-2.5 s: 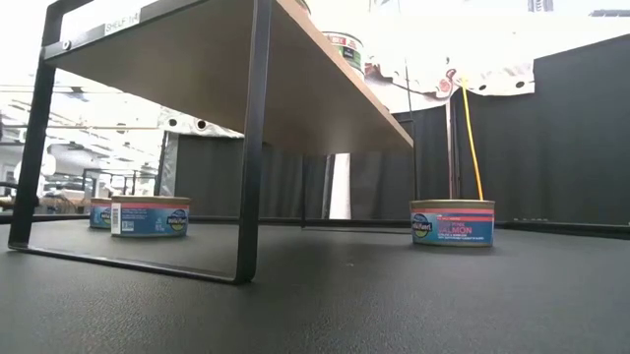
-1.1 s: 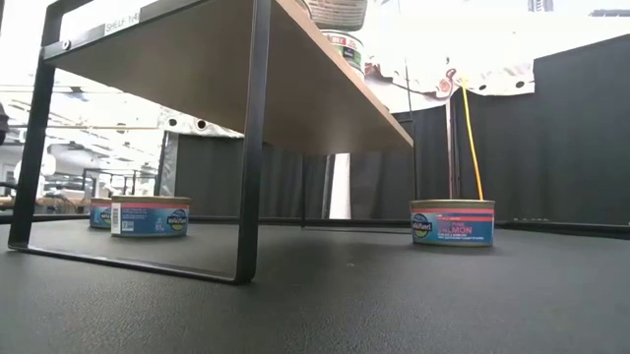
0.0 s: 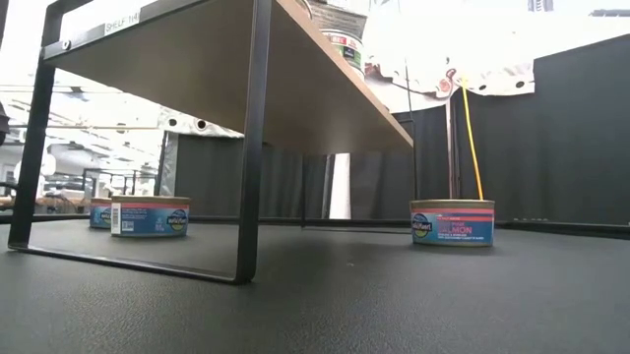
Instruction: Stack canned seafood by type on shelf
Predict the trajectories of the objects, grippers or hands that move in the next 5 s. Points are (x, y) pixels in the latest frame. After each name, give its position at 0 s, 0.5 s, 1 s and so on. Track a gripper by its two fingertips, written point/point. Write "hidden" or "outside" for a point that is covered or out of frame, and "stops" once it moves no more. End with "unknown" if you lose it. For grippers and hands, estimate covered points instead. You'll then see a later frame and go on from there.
blue and pink salmon can: (452, 223) (452, 223) (452, 223) (452, 223) (452, 223) (452, 223) (452, 223) (452, 223) (452, 223) (455, 222) (473, 215)
right gripper: outside outside outside outside outside (498, 122)/(509, 125) (492, 158)/(500, 161) (489, 191)/(494, 194) (490, 199)/(495, 201) (493, 201)/(498, 203) (518, 210)/(525, 212)

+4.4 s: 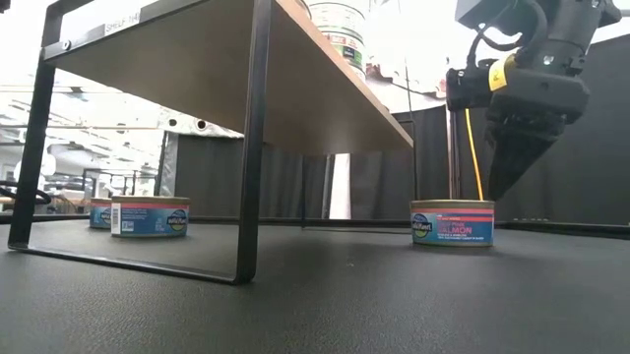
blue and pink salmon can: (452, 223) (469, 216) (487, 210) (497, 206) stops
right gripper: (488, 200)/(493, 202) (513, 208)/(519, 210) (537, 216)/(545, 219) (545, 203)/(556, 205) (527, 157)/(542, 157) (505, 120)/(528, 119) (467, 117)/(511, 124) (464, 149)/(518, 152) (461, 182)/(526, 180) (463, 195)/(526, 191) (465, 190)/(515, 192)

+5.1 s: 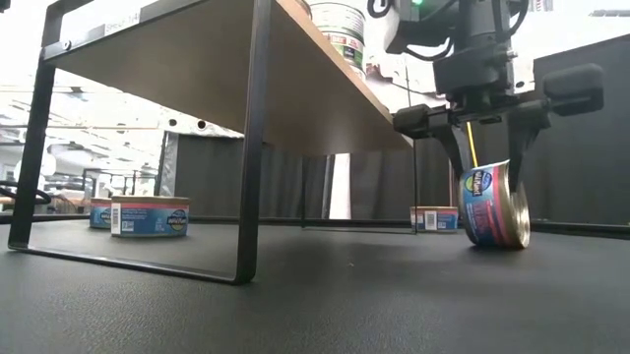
blue and pink salmon can: (495, 205) (497, 164) hidden hidden hidden hidden hidden hidden hidden hidden hidden
right gripper: (465, 189)/(513, 192) (458, 139)/(511, 146) outside outside outside outside outside outside outside outside outside

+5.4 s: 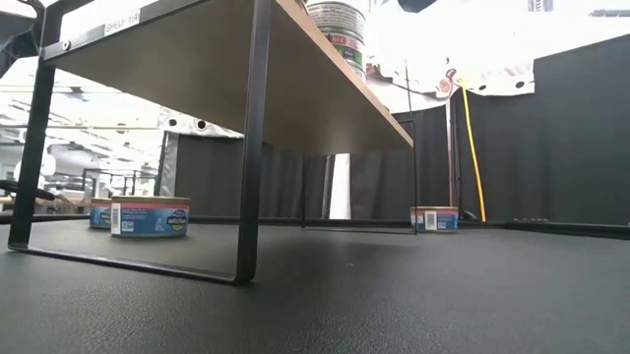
right gripper: outside outside outside outside outside outside outside outside (459, 18)/(503, 37) (454, 21)/(486, 34) (449, 24)/(471, 31)

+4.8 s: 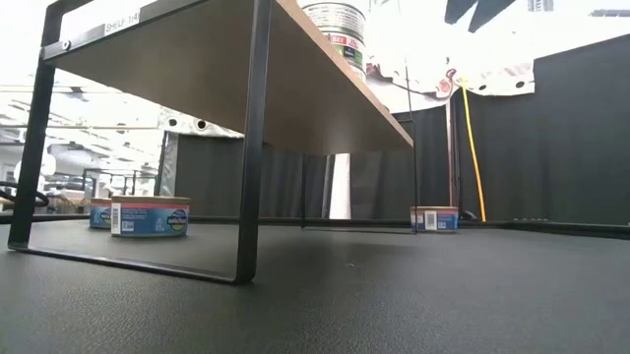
left gripper: outside outside outside outside (137, 103)/(145, 102) (119, 151)/(125, 151) (112, 182)/(117, 182) (111, 196)/(116, 196) (106, 198)/(111, 198) stops
right gripper: (449, 24)/(471, 31) outside (460, 50)/(477, 46) (461, 69)/(480, 67) (463, 88)/(483, 89) (451, 88)/(461, 90) (441, 87)/(446, 90) stops

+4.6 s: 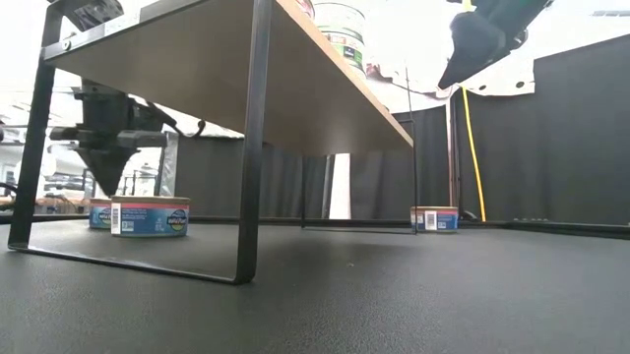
blue and pink salmon can: (114, 213) (114, 213) (111, 213) (116, 214) (120, 214) (121, 214) (121, 214) (121, 215) (117, 210) (113, 201) (114, 201)
left gripper: (107, 197)/(112, 196) (103, 200)/(107, 199) (99, 206)/(104, 205) (113, 193)/(118, 192) (127, 181)/(132, 180) (108, 190)/(113, 189) (107, 194)/(111, 193) (105, 200)/(109, 199) (93, 209)/(98, 208) (76, 206)/(82, 205) (75, 165)/(81, 164)

